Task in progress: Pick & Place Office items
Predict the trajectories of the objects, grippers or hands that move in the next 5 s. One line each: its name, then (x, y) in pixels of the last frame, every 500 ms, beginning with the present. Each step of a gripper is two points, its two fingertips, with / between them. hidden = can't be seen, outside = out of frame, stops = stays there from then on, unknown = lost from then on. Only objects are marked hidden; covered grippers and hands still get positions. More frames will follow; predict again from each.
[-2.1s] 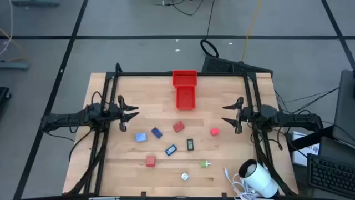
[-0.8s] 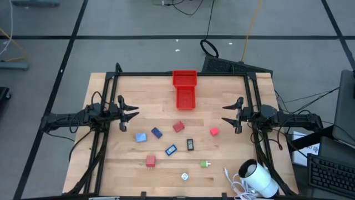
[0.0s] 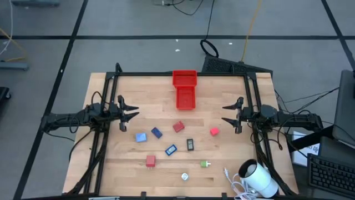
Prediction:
robot's right gripper: (221, 119)/(221, 110) (221, 119)/(221, 110) (221, 119)/(221, 110) (221, 119)/(221, 110) (222, 114)/(222, 108) (222, 109)/(224, 104) (214, 116)/(216, 106) (210, 132)/(210, 122) (216, 137)/(215, 127) stops

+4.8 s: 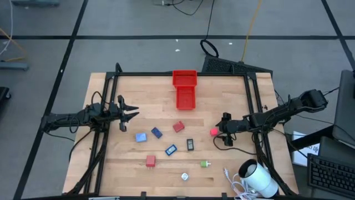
pink charger block: (214, 132) (214, 132) (214, 132) (213, 132) (213, 132) (214, 132) (210, 129) (203, 123) (203, 119) (202, 116) (195, 115)
robot's left gripper: (139, 108)/(140, 112) (139, 108)/(140, 112) (139, 108)/(140, 112) (139, 108)/(140, 112) (139, 108)/(140, 112) (139, 108)/(140, 112) (139, 108)/(140, 112) (139, 108)/(140, 112) (137, 105)/(137, 110) (137, 103)/(137, 107) (144, 100)/(146, 106)
robot's right gripper: (215, 136)/(216, 126) (215, 136)/(215, 126) (215, 135)/(215, 127) (213, 134)/(213, 128) (213, 136)/(213, 129) (214, 135)/(214, 130) (209, 135)/(209, 129) (203, 125)/(203, 120) (201, 118)/(202, 112) (201, 117)/(202, 111) (197, 117)/(198, 111)

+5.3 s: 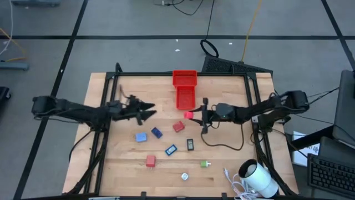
pink charger block: (189, 115) (190, 111) (190, 111) (190, 111) (190, 112) (190, 112) (190, 112) (189, 112) (187, 106) (184, 94) (182, 86)
robot's left gripper: (157, 106)/(159, 112) (184, 106)/(187, 112) (189, 109)/(192, 115) (190, 109)/(192, 112) (190, 107)/(192, 111) (190, 109)/(192, 112) (189, 109)/(192, 114) (189, 109)/(192, 113) (187, 103)/(189, 107) (180, 86)/(183, 89) (174, 76)/(178, 78)
robot's right gripper: (189, 117)/(189, 111) (189, 113)/(190, 107) (189, 113)/(190, 107) (190, 113)/(191, 107) (190, 114)/(190, 108) (190, 114)/(190, 108) (190, 114)/(190, 108) (189, 114)/(190, 108) (191, 113)/(193, 106) (202, 117)/(203, 110) (206, 114)/(207, 108)

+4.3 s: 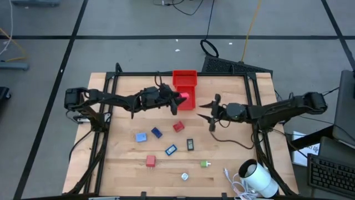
pink charger block: (184, 97) (183, 89) (182, 81) (179, 76) (180, 79) (186, 79) (189, 78) stops
robot's left gripper: (183, 92)/(186, 96) (176, 79)/(179, 81) (179, 76)/(183, 78) (176, 75)/(181, 77) (176, 76)/(181, 78) (174, 74)/(178, 76) (168, 85)/(170, 90) (152, 110)/(153, 117) (141, 110)/(141, 118) (141, 113)/(141, 120) (141, 114)/(141, 120)
robot's right gripper: (198, 114)/(200, 107) (206, 115)/(207, 109) (206, 114)/(207, 108) (206, 114)/(207, 108) (206, 114)/(207, 108) (206, 114)/(207, 108) (207, 113)/(208, 108) (207, 123)/(207, 116) (208, 127)/(207, 121) stops

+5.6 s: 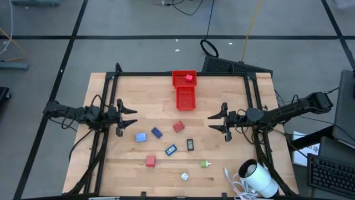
robot's right gripper: (208, 125)/(208, 118) (208, 123)/(208, 117) (208, 123)/(208, 117) (202, 130)/(202, 122) (203, 156)/(201, 146) (206, 163)/(204, 154) (208, 164)/(206, 154) (206, 168)/(204, 159) (203, 171)/(201, 162) (200, 167)/(198, 158) (200, 168)/(198, 159)

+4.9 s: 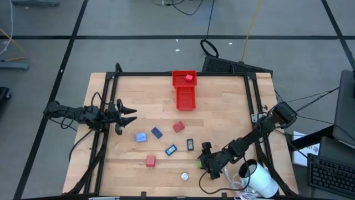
robot's right gripper: (200, 168)/(198, 159) (200, 168)/(198, 159) (200, 168)/(198, 159) (200, 167)/(198, 159) (200, 166)/(199, 161) (200, 167)/(199, 162) (200, 167)/(199, 162) (201, 166)/(200, 161) (202, 167)/(201, 162) (204, 166)/(203, 161) (205, 169)/(204, 164)

